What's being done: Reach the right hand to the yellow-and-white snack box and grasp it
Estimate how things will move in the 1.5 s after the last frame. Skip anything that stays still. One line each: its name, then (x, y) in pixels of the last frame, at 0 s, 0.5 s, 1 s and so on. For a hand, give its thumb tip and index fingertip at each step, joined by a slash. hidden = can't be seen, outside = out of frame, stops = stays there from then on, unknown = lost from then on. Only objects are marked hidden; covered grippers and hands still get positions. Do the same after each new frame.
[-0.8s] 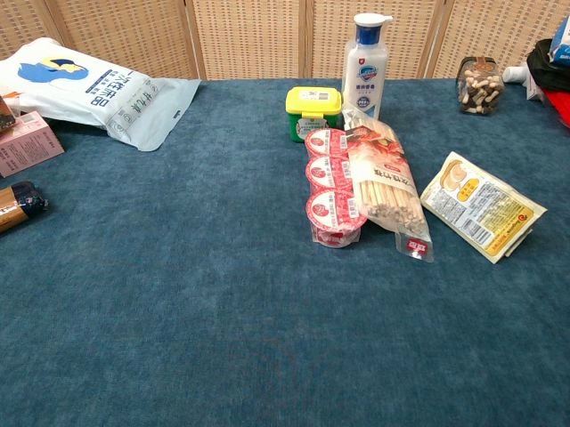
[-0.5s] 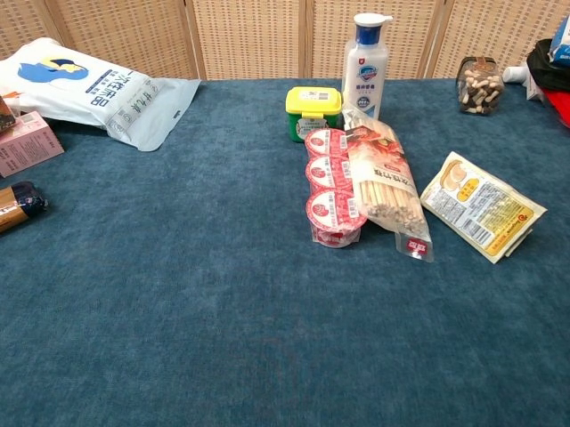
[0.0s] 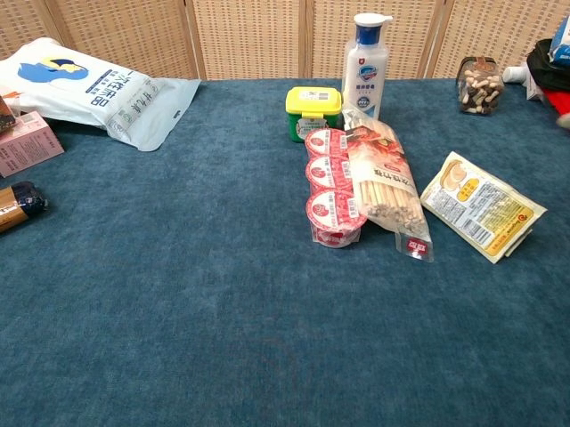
five-fingered robot hand: (568, 209)/(558, 122) (514, 219)/(491, 132) (475, 223)/(453, 141) (474, 212)/(463, 158)

